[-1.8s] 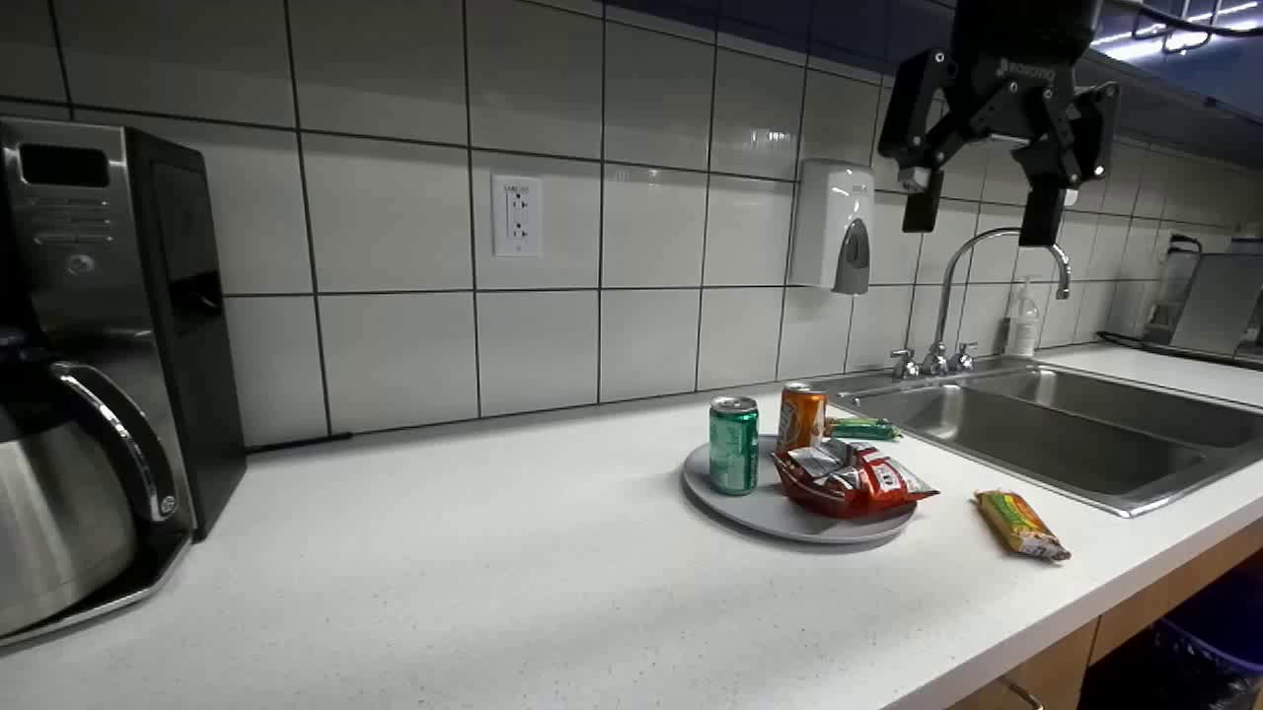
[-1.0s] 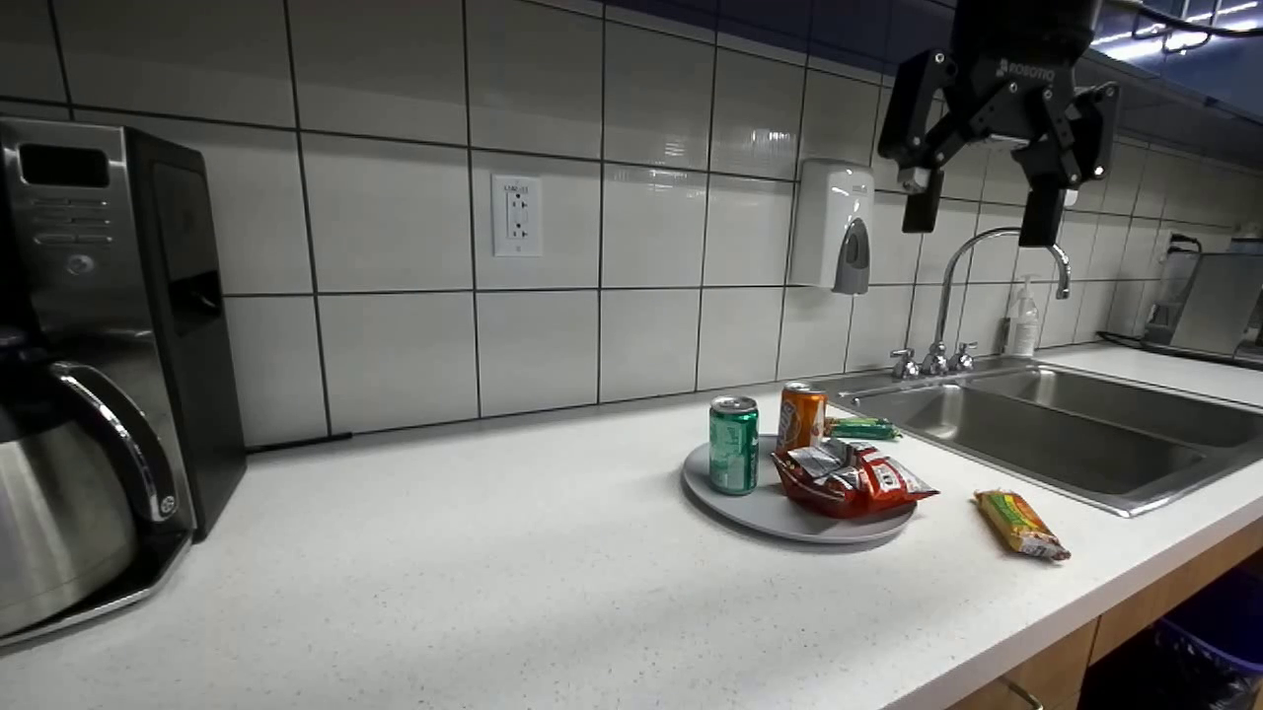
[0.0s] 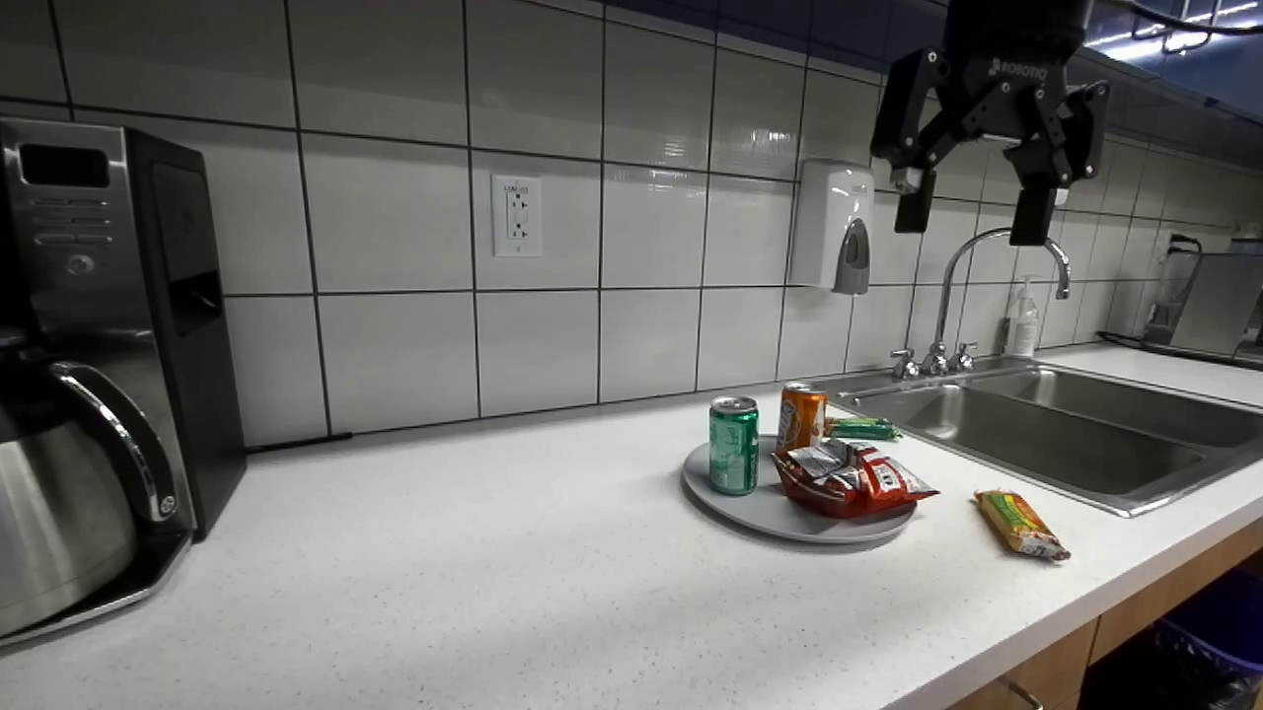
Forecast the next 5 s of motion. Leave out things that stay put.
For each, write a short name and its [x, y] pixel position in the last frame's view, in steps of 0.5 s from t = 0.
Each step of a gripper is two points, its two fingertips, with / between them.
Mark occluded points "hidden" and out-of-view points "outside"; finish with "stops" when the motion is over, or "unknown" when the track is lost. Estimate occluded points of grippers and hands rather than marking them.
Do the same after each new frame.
gripper: [1016, 243]/[915, 233] [974, 268]/[880, 269] [926, 309]/[843, 319] [880, 325]/[800, 334] [839, 339]/[760, 348] [810, 363]/[733, 374] [786, 379]/[713, 390] [774, 387]/[704, 398] [771, 399]/[703, 411] [768, 410]/[701, 423] [757, 420]/[697, 431]

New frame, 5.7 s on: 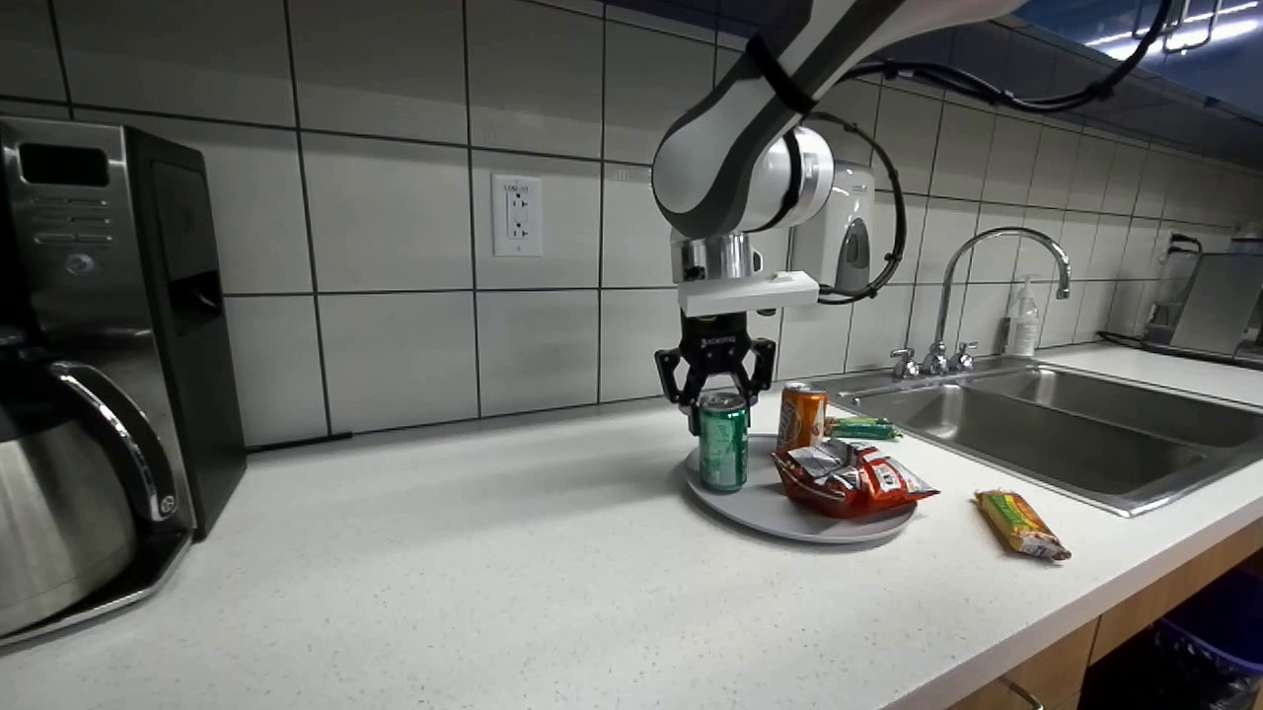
green soda can: [722, 442] [693, 437] [664, 432] [637, 429] [627, 439] [617, 448] stops
gripper: [741, 426]/[698, 434] [714, 410]/[670, 418] [683, 409]/[637, 418] [656, 413]/[610, 422] [639, 430]/[593, 440] [638, 418]/[573, 430] [637, 396]/[569, 407] [653, 360]/[585, 369] [688, 333]/[619, 341] [744, 322]/[674, 329] [805, 312]/[737, 318]

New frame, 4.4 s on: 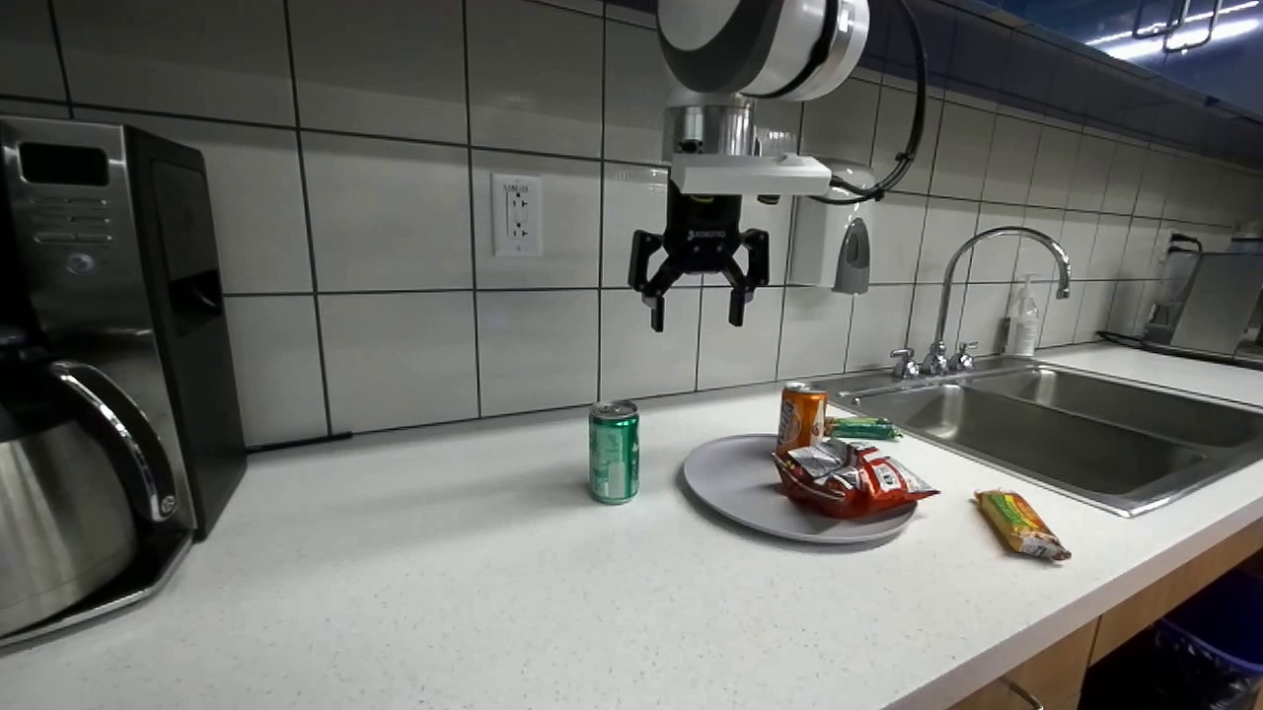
gripper: [730, 324]/[660, 331] [795, 313]/[726, 319] [832, 314]/[767, 320] [855, 313]/[792, 320] [877, 317]/[817, 325] [885, 336]/[829, 345] [865, 345]/[812, 355] [846, 360]/[796, 369] [833, 373]/[785, 383] [830, 389]/[783, 401] [829, 398]/[782, 409]

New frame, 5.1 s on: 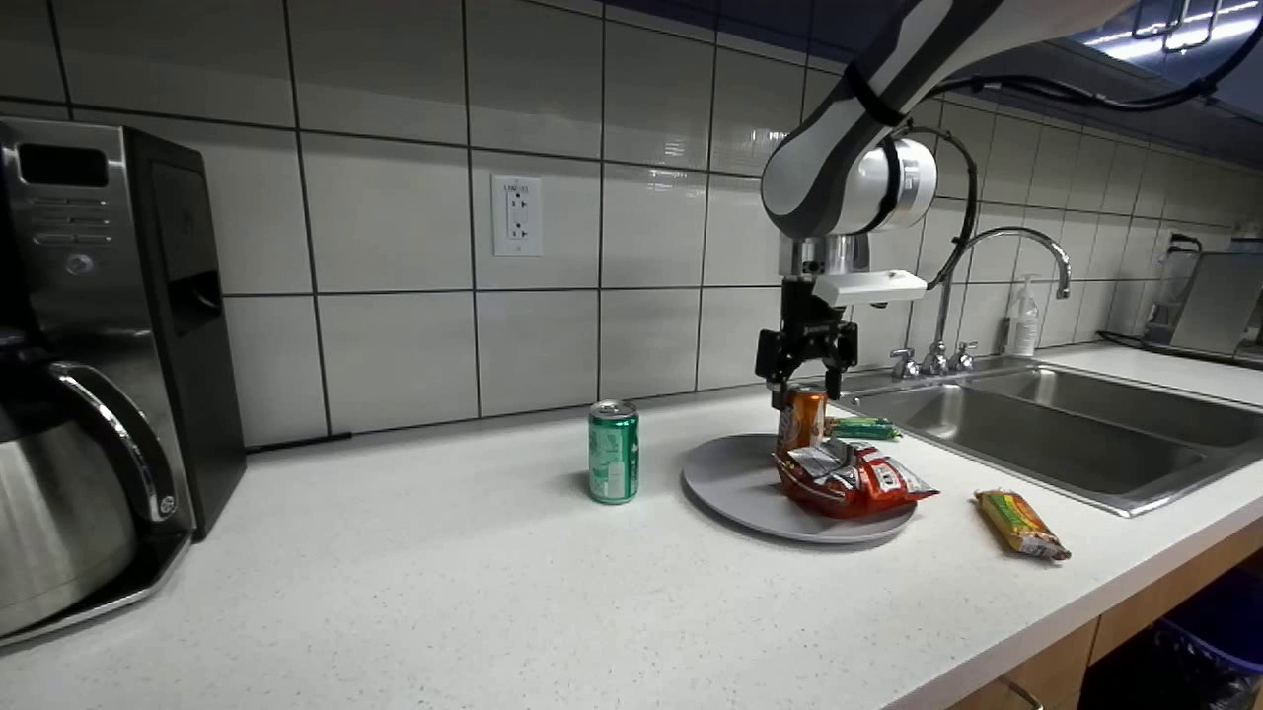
orange soda can: [801, 422] [805, 422] [802, 420] [791, 403] [777, 387] [762, 378] [751, 382] [749, 388] [749, 394] stops
gripper: [829, 399]/[782, 410] [821, 408]/[790, 416] [819, 404]/[788, 412] [807, 388]/[776, 395] [793, 371]/[763, 378] [778, 361]/[748, 367] [767, 368]/[738, 374] [765, 378]/[736, 384] [767, 382]/[738, 388] [769, 376]/[730, 384] [768, 362]/[726, 370]

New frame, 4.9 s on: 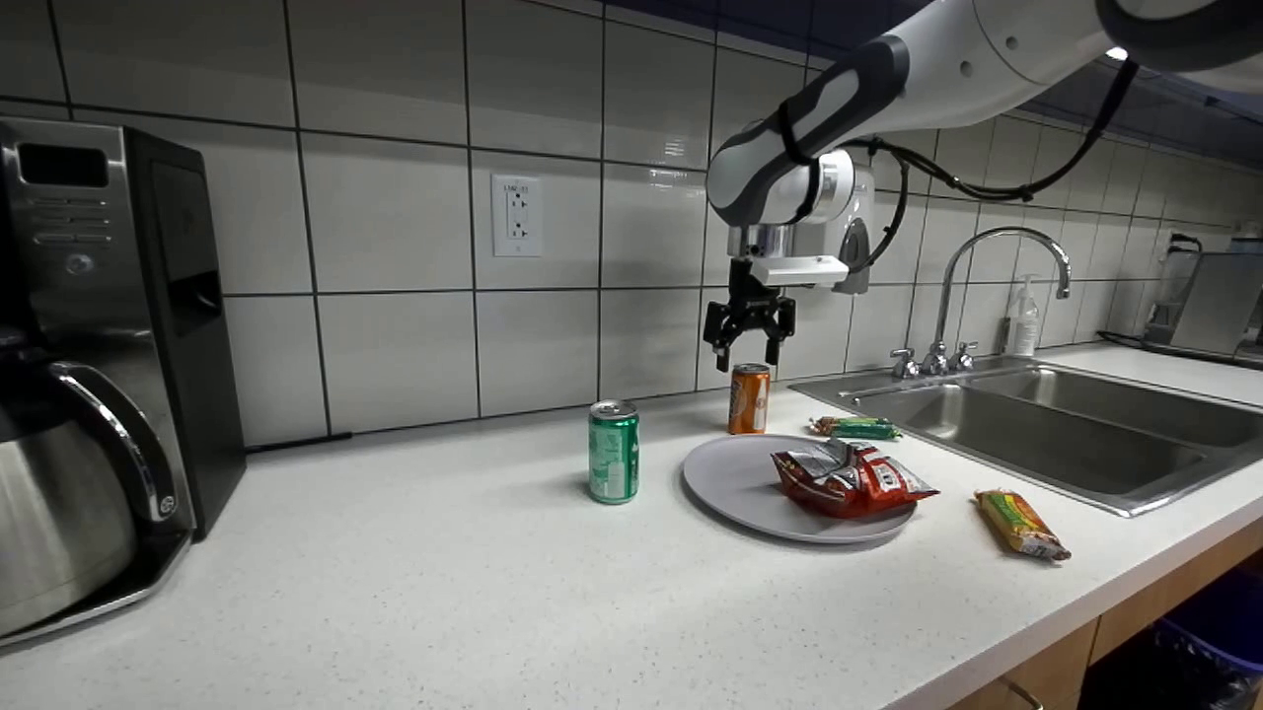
gripper: [768, 364]/[725, 372] [776, 355]/[733, 363] [791, 339]/[748, 346] [804, 333]/[760, 339] [830, 341]/[783, 347] [864, 371]/[815, 380] [896, 394]/[844, 405] [915, 411]/[859, 423] [914, 415]/[858, 427] stops

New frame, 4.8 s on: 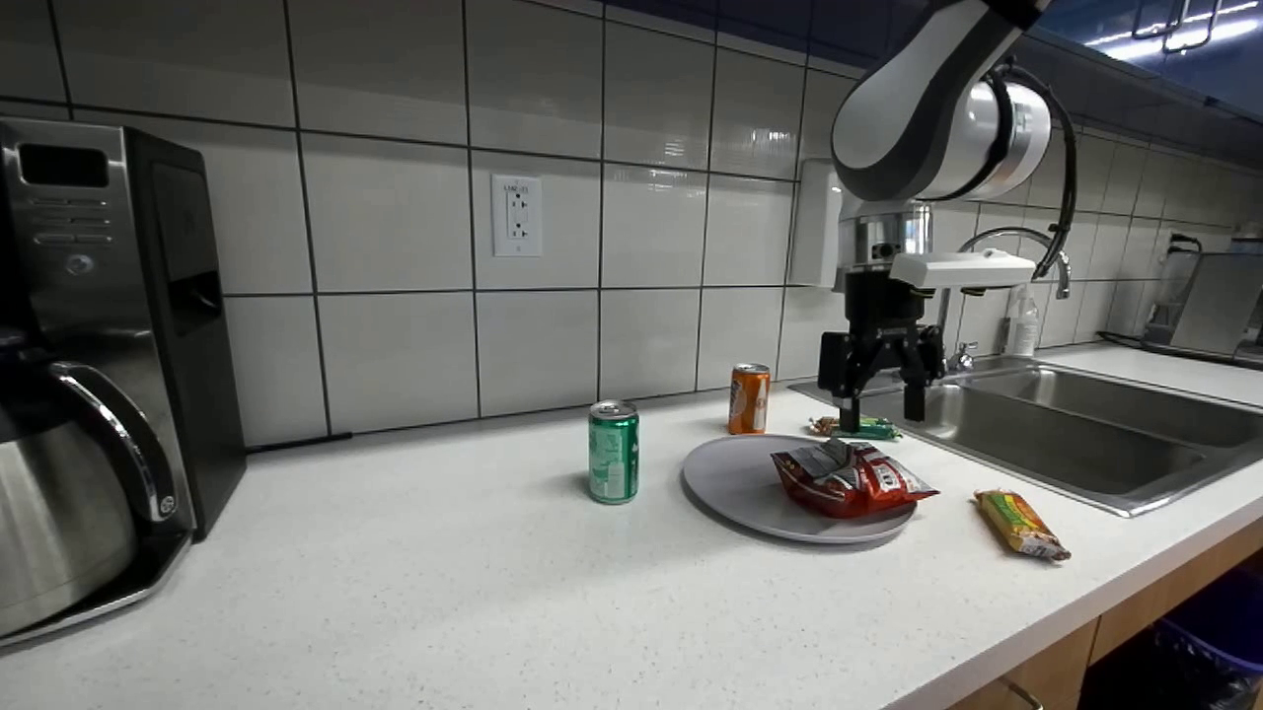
red chip bag: [849, 479] [849, 479] [849, 479] [849, 480] [847, 481] [844, 481] [836, 477] [814, 467] [787, 463] [758, 476] [718, 496]
gripper: [910, 420]/[854, 432] [901, 427]/[846, 441] [892, 438]/[837, 452] [880, 444]/[826, 458] [861, 454]/[831, 463] [845, 458]/[845, 458] [840, 455]/[840, 455] [816, 443]/[815, 443] [789, 435]/[789, 435] [761, 446]/[760, 446] [722, 462]/[721, 462]

